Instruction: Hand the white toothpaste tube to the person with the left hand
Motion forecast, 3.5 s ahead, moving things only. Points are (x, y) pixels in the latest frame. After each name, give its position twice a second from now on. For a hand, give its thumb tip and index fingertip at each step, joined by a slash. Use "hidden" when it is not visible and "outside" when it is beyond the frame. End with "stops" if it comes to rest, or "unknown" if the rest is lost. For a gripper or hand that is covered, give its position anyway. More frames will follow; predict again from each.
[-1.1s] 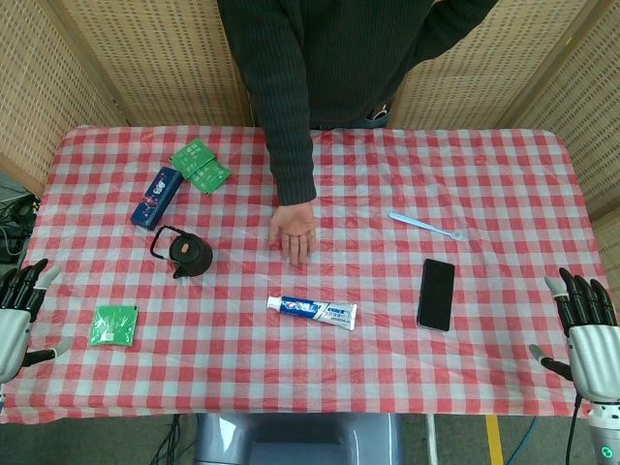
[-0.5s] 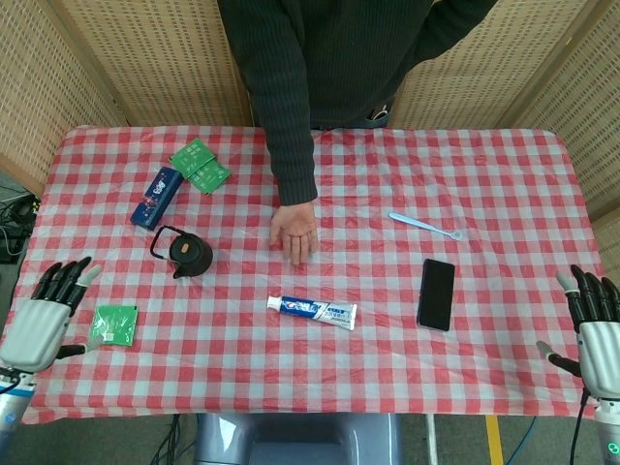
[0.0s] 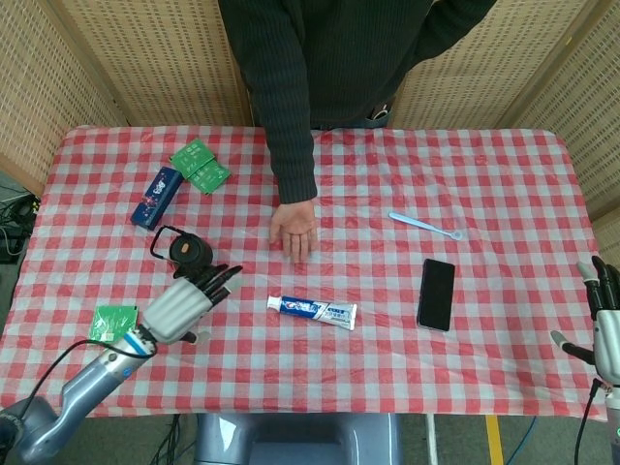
white and blue toothpaste tube: (312, 310) (312, 310) (312, 310) (315, 307) (318, 274) (303, 238) (299, 237) (296, 239)
left robot hand: (207, 336)/(240, 279) (259, 332)/(298, 294) (281, 326)/(317, 294) (294, 317)/(314, 295) (298, 285)/(311, 262) (290, 252)/(301, 224) (287, 259)/(306, 207) (278, 252)/(301, 187)
right robot hand: (553, 332)/(579, 264) (560, 328)/(589, 259) (568, 327)/(599, 258) (570, 327)/(602, 257) stops

